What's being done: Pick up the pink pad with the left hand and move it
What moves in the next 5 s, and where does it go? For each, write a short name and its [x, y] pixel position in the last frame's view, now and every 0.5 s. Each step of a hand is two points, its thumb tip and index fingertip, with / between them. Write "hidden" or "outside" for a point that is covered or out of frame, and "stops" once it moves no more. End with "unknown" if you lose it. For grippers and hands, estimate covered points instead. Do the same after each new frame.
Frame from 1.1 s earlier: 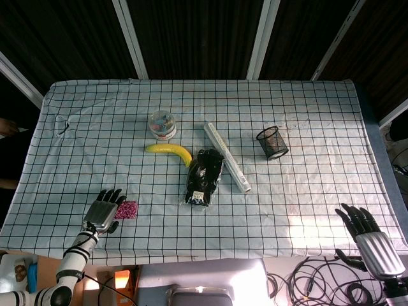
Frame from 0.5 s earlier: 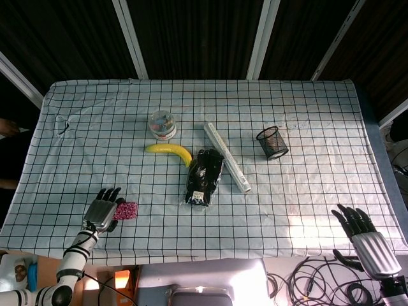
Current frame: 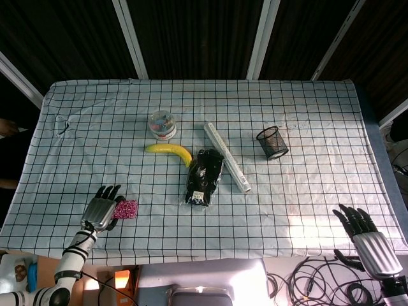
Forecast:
pink patterned pad: [124, 209] [97, 200] [86, 200] hidden [87, 202] stops
pink patterned pad: hidden [124, 210] [124, 210] [124, 210] [124, 210] [124, 210] [124, 211] [124, 211] [120, 210] [104, 214] [91, 222]
left robot hand: [117, 219]/[124, 199] [92, 211]/[96, 190] [82, 212]/[85, 186] [96, 217]/[101, 187] [110, 221]/[117, 194] [114, 222]/[121, 199] [115, 222]/[121, 201] [115, 221]/[121, 201] [113, 219]/[119, 200] [97, 224]/[102, 203] [83, 235]/[88, 208]

